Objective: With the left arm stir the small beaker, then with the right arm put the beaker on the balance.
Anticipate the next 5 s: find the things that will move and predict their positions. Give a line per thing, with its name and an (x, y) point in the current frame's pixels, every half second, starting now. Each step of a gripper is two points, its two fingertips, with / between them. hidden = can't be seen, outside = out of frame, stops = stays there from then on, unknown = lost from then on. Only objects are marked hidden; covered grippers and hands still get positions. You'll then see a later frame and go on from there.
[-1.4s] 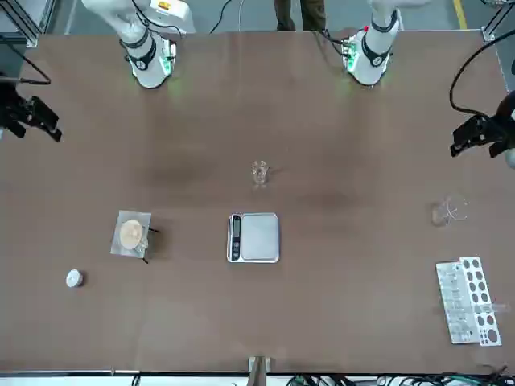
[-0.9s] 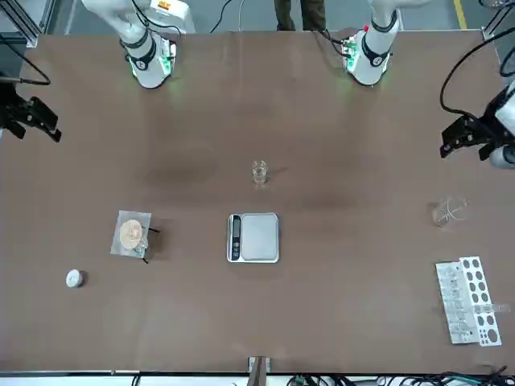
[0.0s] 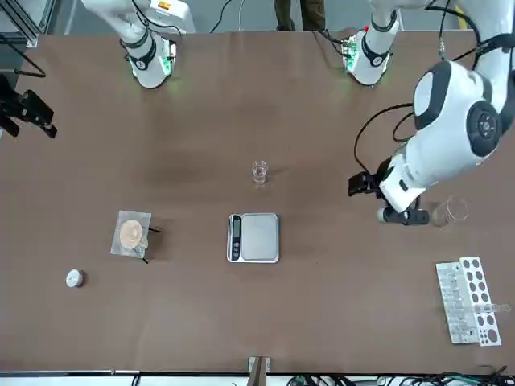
glass stirring rod: (348, 195) (318, 183) (287, 172) (263, 162) stops
right gripper: (349, 192)/(350, 196) (318, 180)/(320, 184) (287, 168)/(289, 171) (263, 158)/(265, 161) (264, 158)/(267, 160) stops

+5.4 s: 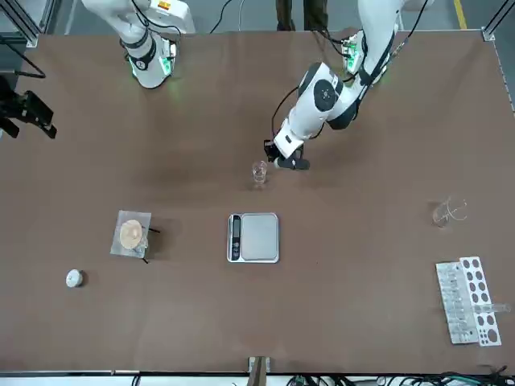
glass stirring rod: (266, 163) (265, 163) (263, 162) (261, 161) (260, 159) (257, 155) (257, 158) stops
right gripper: (267, 159)/(270, 162) (266, 159)/(269, 162) (264, 157)/(267, 159) (262, 155)/(265, 156) (260, 152)/(264, 154) (255, 147)/(259, 148) (255, 150)/(258, 151) stops

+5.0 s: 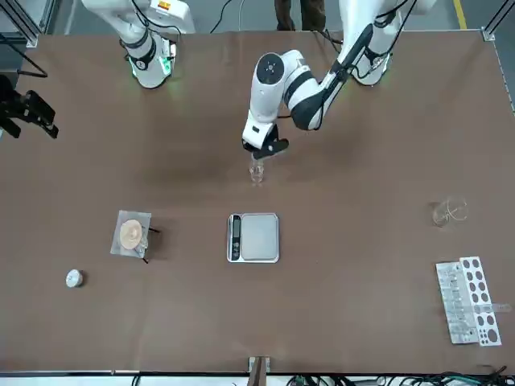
glass stirring rod: (255, 161) (254, 159) (257, 163) (254, 158) (254, 161) (255, 162) (255, 160) (255, 156) (272, 158) (314, 166) (380, 170)
left gripper: (58, 130)/(56, 138) (58, 130)/(56, 138) (59, 130)/(56, 138) (59, 130)/(56, 138) (58, 130)/(55, 138) (57, 129)/(55, 138) (58, 129)/(55, 137) (59, 129)/(56, 137) (59, 126)/(57, 134) (60, 121)/(59, 128) (72, 117)/(66, 134)
right gripper: (253, 153)/(256, 154) (251, 151)/(254, 152) (255, 156)/(258, 157) (250, 150)/(253, 151) (251, 152)/(255, 154) (253, 154)/(256, 156) (253, 152)/(256, 154) (253, 148)/(256, 150) (270, 151)/(273, 152) (313, 161)/(315, 164) (381, 165)/(383, 169)

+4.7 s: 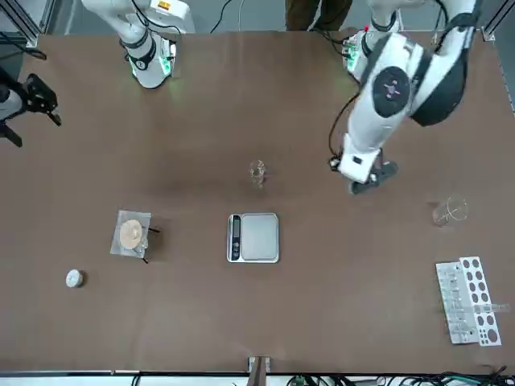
glass stirring rod: (337, 171) (409, 169) (481, 167) (480, 180) (479, 185) (473, 192) (464, 199) (459, 203) (457, 206) stops
left gripper: (60, 118)/(60, 125) (80, 117)/(70, 140) (101, 115)/(80, 154) (145, 117)/(131, 158) (188, 137)/(177, 175) (220, 134)/(211, 170) (232, 129)/(228, 161) (233, 130)/(232, 161) (233, 133)/(232, 163) (233, 136)/(232, 166) (234, 139)/(232, 168)
right gripper: (336, 167)/(339, 170) (410, 164)/(412, 167) (484, 160)/(485, 164) (484, 174)/(484, 178) (483, 179)/(484, 183) (477, 187)/(478, 191) (467, 194)/(468, 198) (463, 198)/(464, 202) (464, 198)/(465, 203) (465, 196)/(467, 203) (468, 193)/(470, 201)

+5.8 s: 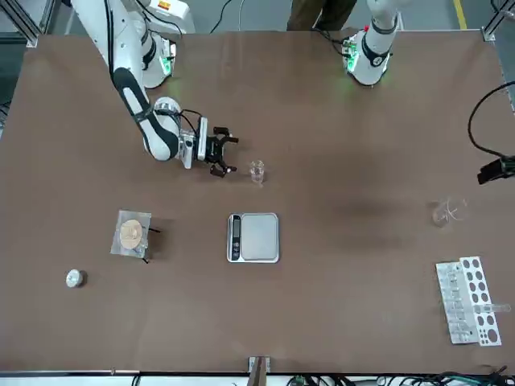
left gripper: (238, 141)/(237, 169) (240, 144)/(239, 172) (242, 148)/(240, 176) (246, 151)/(243, 180) (250, 153)/(248, 182) (253, 152)/(251, 181) (257, 151)/(254, 181) (259, 151)/(256, 181) (260, 151)/(257, 180) (262, 150)/(259, 179) (264, 157)/(262, 176)
right gripper: (478, 176)/(480, 184) (467, 147)/(470, 155) (455, 141)/(457, 149) (446, 140)/(449, 148) stops

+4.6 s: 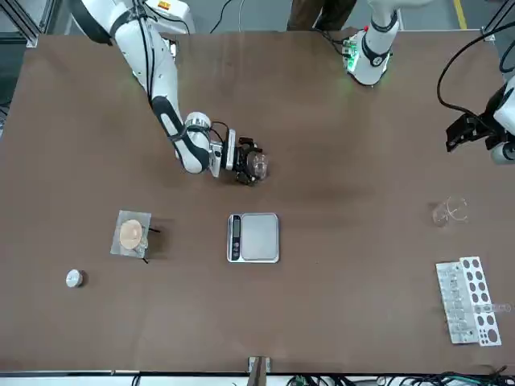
small glass beaker: (260, 166) (261, 166) (260, 170) (258, 175) (255, 181) (251, 198) (249, 210) (247, 223) (246, 232) stops
left gripper: (262, 150)/(259, 179) (265, 158)/(262, 175) (263, 162)/(261, 180) (261, 166)/(259, 188) (259, 172)/(256, 194) (255, 188)/(251, 212) (252, 200)/(248, 224) (250, 212)/(245, 235) (249, 221)/(243, 244) stops

